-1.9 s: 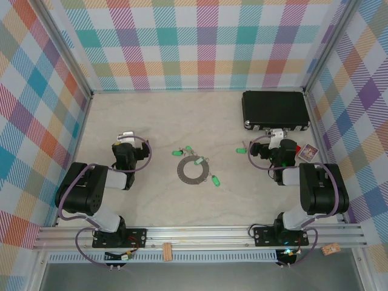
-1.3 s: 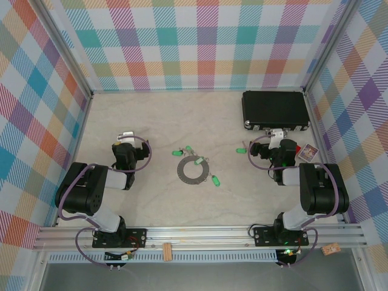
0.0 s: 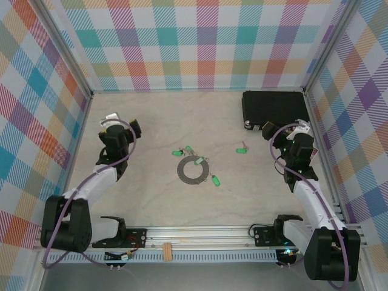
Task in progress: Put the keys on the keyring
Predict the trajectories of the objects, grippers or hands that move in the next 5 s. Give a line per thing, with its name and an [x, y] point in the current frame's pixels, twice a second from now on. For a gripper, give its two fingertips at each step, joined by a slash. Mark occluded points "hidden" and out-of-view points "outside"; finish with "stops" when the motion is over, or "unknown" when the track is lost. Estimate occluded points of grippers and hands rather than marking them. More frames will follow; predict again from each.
large metal keyring with green-tagged keys: [193, 168] [193, 168] [193, 168] [193, 168] [193, 168] [193, 168] [193, 165] [192, 160] [202, 165] [206, 148] [208, 158]
robot's left gripper: [109, 130]/[130, 122] [123, 146]/[140, 135] [149, 154]/[168, 150] [154, 162]/[172, 161] [155, 159]/[173, 160] [155, 159]/[173, 160] [155, 159]/[173, 160] [154, 159]/[173, 159] [163, 144]/[178, 147] [182, 131]/[192, 135] [194, 135]/[198, 139]
robot's right gripper: [269, 124]/[286, 132] [252, 128]/[265, 137] [220, 146]/[235, 147] [204, 172]/[213, 168] [196, 183]/[202, 179] [195, 184]/[200, 181] [198, 182]/[198, 182] [198, 169]/[198, 169] [207, 148]/[207, 148] [211, 136]/[212, 136] [208, 141]/[208, 141]

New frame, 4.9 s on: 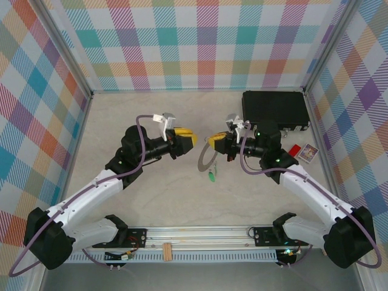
large metal keyring with green-tagged keys: [208, 158] [206, 159] [205, 161] [202, 159] [207, 158] [204, 153] [203, 153] [206, 149] [204, 145] [209, 142] [209, 145]
robot's left gripper: [192, 132]/[197, 137] [201, 142]/[204, 144] [203, 143]/[204, 145] [204, 145]/[204, 145] [205, 144]/[205, 144] [202, 138]/[202, 139] [201, 136]/[201, 136] [202, 133]/[202, 133] [205, 127]/[205, 127] [208, 125]/[208, 125] [203, 127]/[203, 127]
robot's right gripper: [209, 140]/[209, 140] [207, 142]/[207, 142] [207, 143]/[207, 143] [207, 144]/[207, 144] [206, 144]/[209, 136] [215, 137]/[221, 131] [208, 145]/[214, 138] [201, 154]/[207, 146] [206, 150]/[212, 141] [208, 151]/[216, 143] [209, 151]/[216, 142]

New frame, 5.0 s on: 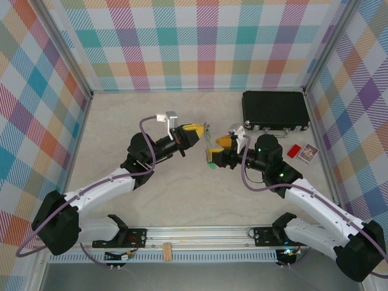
large metal keyring with green-tagged keys: [209, 145] [198, 144] [192, 142] [192, 141] [193, 142] [197, 147] [201, 152] [205, 156] [204, 155] [202, 158] [199, 157]
robot's left gripper: [203, 128]/[203, 128] [198, 131]/[198, 131] [191, 128]/[191, 128] [188, 126]/[188, 126] [190, 129]/[190, 129] [196, 138]/[196, 138] [197, 138]/[197, 138] [198, 139]/[198, 139] [200, 140]/[200, 140] [200, 140]/[200, 140] [195, 135]/[197, 139]
robot's right gripper: [209, 151]/[216, 142] [208, 152]/[215, 144] [207, 153]/[214, 145] [201, 142]/[208, 136] [200, 142]/[208, 136] [209, 142]/[217, 137] [208, 141]/[211, 138] [204, 142]/[205, 140] [204, 140]/[205, 138] [202, 140]/[203, 138] [202, 140]/[202, 140]

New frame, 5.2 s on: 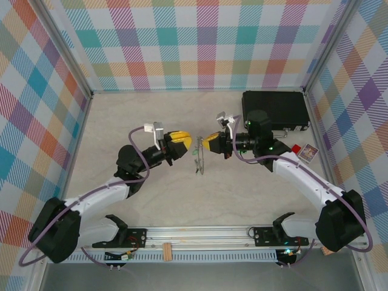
large metal keyring with green-tagged keys: [199, 156] [209, 169] [203, 172] [198, 173] [199, 173] [200, 172] [201, 170] [201, 157] stops
robot's left gripper: [189, 134]/[191, 138] [188, 145]/[191, 149] [195, 154]/[197, 159] [198, 157]/[199, 161] [201, 159]/[201, 162] [201, 160]/[201, 160] [197, 153]/[197, 153] [199, 143]/[199, 143] [198, 138]/[198, 138] stops
robot's right gripper: [203, 143]/[203, 143] [208, 150]/[208, 150] [206, 158]/[206, 158] [203, 160]/[203, 160] [203, 162]/[203, 162] [203, 162]/[203, 161] [208, 158]/[210, 151] [207, 148]/[210, 143] [205, 145]/[207, 140] [202, 145]/[205, 139] [204, 143]/[206, 137]

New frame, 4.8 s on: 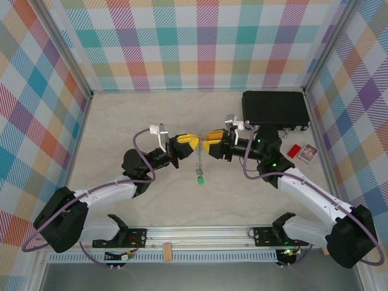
large metal keyring with green-tagged keys: [199, 159] [199, 157] [199, 155] [201, 164] [201, 161] [201, 162] [202, 166] [202, 169] [200, 169] stops
robot's left gripper: [198, 138]/[198, 138] [198, 138]/[198, 138] [199, 139]/[199, 139] [200, 142]/[201, 144] [201, 147]/[202, 149] [202, 148]/[202, 148] [202, 148]/[202, 148] [200, 152]/[200, 152] [197, 155]/[197, 155] stops
robot's right gripper: [203, 143]/[205, 137] [204, 141]/[206, 136] [203, 141]/[203, 139] [204, 145]/[204, 144] [204, 147]/[204, 147] [204, 148]/[204, 148] [209, 149]/[213, 138] [224, 147]/[244, 141] [238, 144]/[251, 144] [244, 141]/[249, 142] [244, 148]/[248, 149]

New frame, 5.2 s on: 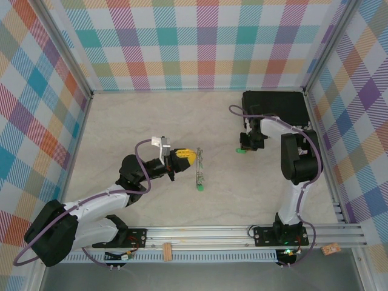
key with green tag: [242, 149] [247, 141] [238, 164] [236, 176] [236, 180] [236, 180] [236, 180] [236, 179] [237, 179] [238, 180] [233, 172]
robot's right gripper: [245, 149]/[247, 149] [244, 141]/[244, 141] [234, 164]/[234, 164] [233, 177]/[233, 177] [228, 175]/[235, 176] [230, 169]/[236, 169] [229, 174]/[234, 174] [230, 177]/[234, 177] [232, 179]/[236, 179] [233, 181]/[235, 181] [233, 168]/[233, 168]

